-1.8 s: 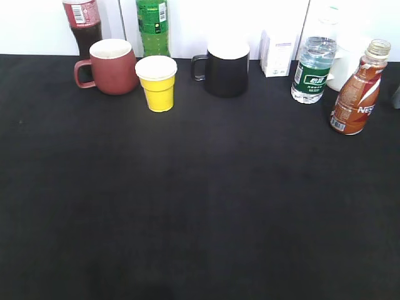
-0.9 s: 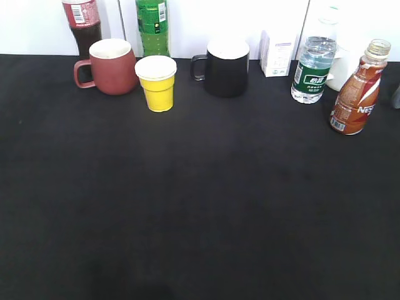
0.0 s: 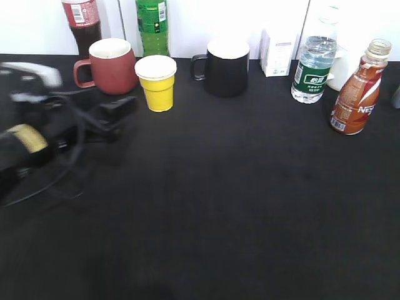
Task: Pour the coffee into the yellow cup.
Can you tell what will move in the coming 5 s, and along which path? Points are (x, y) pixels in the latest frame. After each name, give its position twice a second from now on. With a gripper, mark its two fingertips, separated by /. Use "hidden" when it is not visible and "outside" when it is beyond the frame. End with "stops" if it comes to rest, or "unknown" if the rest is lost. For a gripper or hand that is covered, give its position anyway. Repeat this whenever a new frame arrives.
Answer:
yellow paper cup: (157, 83) (157, 83) (169, 98) (185, 117) (194, 128) (194, 128) (194, 128) (194, 128) (194, 128) (194, 128) (227, 120)
brown Nescafe coffee bottle: (359, 91) (359, 91) (359, 91) (359, 91) (359, 91) (359, 91) (359, 91) (359, 91) (360, 88) (365, 79) (361, 60)
robot's left gripper: (100, 95)/(132, 103) (148, 93)/(173, 102) (161, 93)/(178, 99) (173, 109)/(187, 123) (204, 138)/(215, 158) (204, 138)/(215, 158) (204, 138)/(215, 158) (204, 138)/(215, 158) (204, 138)/(215, 158) (204, 138)/(215, 158) (243, 101)/(256, 122)
robot's right gripper: outside outside outside outside outside outside outside (351, 121)/(389, 122) (333, 106)/(366, 105) (335, 104)/(364, 103) (329, 71)/(359, 55)

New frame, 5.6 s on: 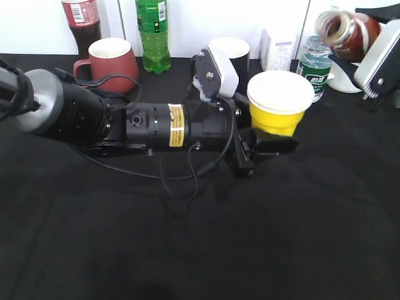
yellow paper cup: (278, 108) (286, 112) (289, 116) (289, 117) (289, 119) (290, 122) (287, 120) (281, 115) (192, 69) (117, 76) (103, 84)
brown Nescafe coffee bottle: (351, 34) (347, 39) (345, 42) (344, 42) (344, 44) (343, 45) (345, 41) (348, 32) (362, 22) (367, 15) (367, 15)
robot's left gripper: (277, 121)/(291, 143) (285, 125)/(299, 148) (288, 129)/(300, 154) (288, 130)/(300, 154) (289, 135)/(300, 160) (288, 136)/(299, 161) (288, 136)/(299, 162) (285, 131)/(297, 156) (201, 82)/(209, 100) (128, 88)/(139, 99) (113, 95)/(127, 103)
robot's right gripper: (336, 54)/(359, 15) (334, 50)/(352, 9) (335, 50)/(350, 9) (336, 50)/(350, 9) (336, 49)/(350, 8) (337, 49)/(349, 8) (337, 48)/(348, 7) (329, 52)/(349, 10) (327, 38)/(358, 23) (338, 27)/(370, 17) (339, 27)/(370, 17)

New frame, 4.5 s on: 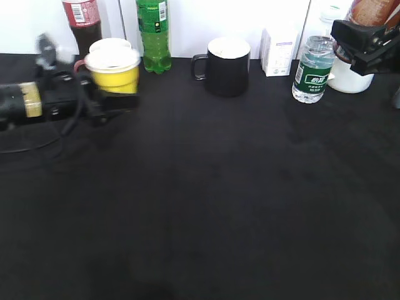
yellow paper cup: (114, 76) (103, 85) (107, 93) (111, 100) stops
brown Nescafe coffee bottle: (367, 15) (367, 15) (367, 15) (368, 15) (367, 39) (352, 75) (344, 91) stops
robot's left gripper: (125, 89)/(136, 100) (114, 96)/(127, 105) (121, 108)/(133, 118) (106, 112)/(124, 127) (64, 83)/(86, 95) (78, 37)/(93, 62) (60, 83)/(84, 102) outside/(14, 128) outside stops
robot's right gripper: (338, 27)/(370, 17) (339, 27)/(370, 17) (339, 27)/(370, 17) (339, 27)/(370, 17) (346, 36)/(378, 31) (319, 109)/(346, 106) (329, 136)/(364, 133) (392, 138)/outside outside outside outside

